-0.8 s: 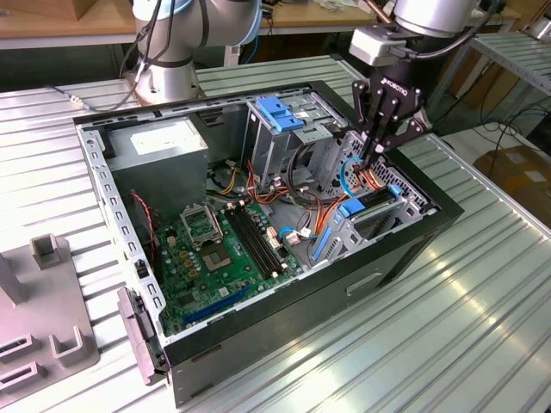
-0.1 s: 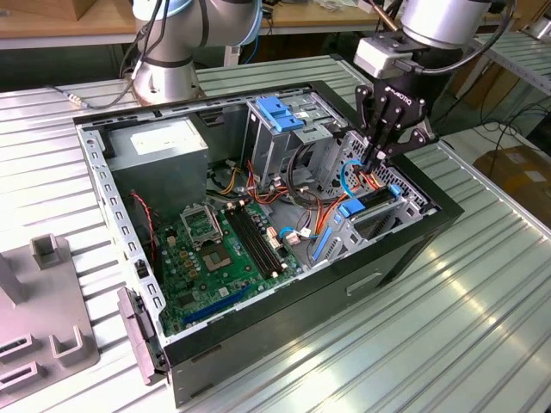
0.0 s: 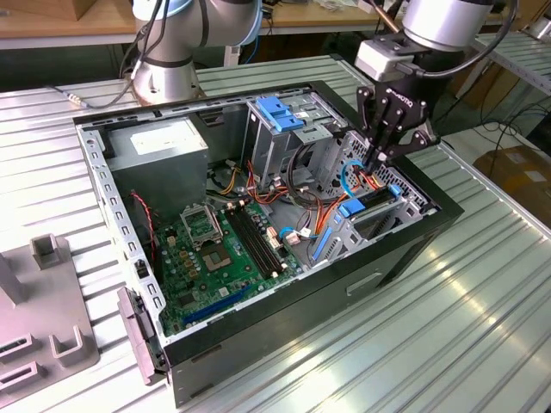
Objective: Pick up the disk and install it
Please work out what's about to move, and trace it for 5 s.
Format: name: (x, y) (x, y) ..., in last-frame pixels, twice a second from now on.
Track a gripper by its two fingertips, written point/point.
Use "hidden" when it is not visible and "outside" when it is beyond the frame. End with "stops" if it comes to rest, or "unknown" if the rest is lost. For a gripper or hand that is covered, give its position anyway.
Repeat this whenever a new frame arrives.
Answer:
gripper: (372, 164)/(375, 167) (377, 172)/(380, 175) (378, 175)/(381, 177) (376, 177)/(379, 180) (379, 180)/(382, 183) (380, 181)/(383, 184) stops

